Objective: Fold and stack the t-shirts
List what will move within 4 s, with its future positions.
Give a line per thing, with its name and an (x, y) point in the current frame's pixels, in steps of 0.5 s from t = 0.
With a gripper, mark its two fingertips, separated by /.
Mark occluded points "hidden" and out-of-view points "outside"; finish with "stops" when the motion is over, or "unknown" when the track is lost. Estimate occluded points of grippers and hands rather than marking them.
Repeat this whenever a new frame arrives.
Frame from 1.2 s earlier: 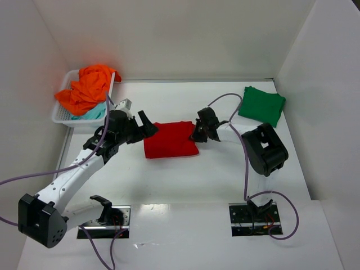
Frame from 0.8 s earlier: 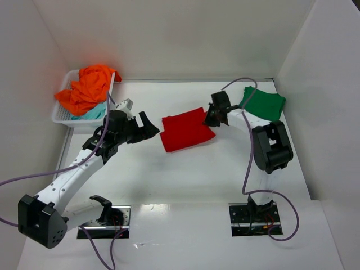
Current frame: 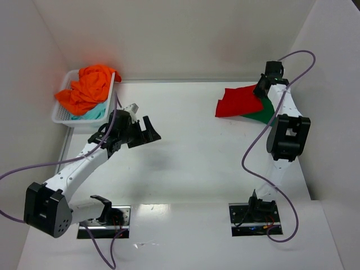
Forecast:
folded red t-shirt: (240, 102) (253, 99) (258, 102) (260, 106) stops
left gripper: (161, 137)/(159, 140) (164, 135)/(162, 138) (165, 135)/(163, 137) (166, 135)/(164, 137) (166, 135)/(164, 137) (165, 134)/(163, 136) (163, 131)/(161, 134) (160, 128)/(157, 131) (151, 124)/(149, 127)
right gripper: (254, 91)/(255, 93) (266, 88)/(268, 90) (272, 97)/(274, 99) (271, 104)/(273, 106) (275, 97)/(283, 102) (271, 97)/(285, 101) (261, 96)/(283, 99) (253, 99)/(276, 102) (250, 111)/(261, 118)

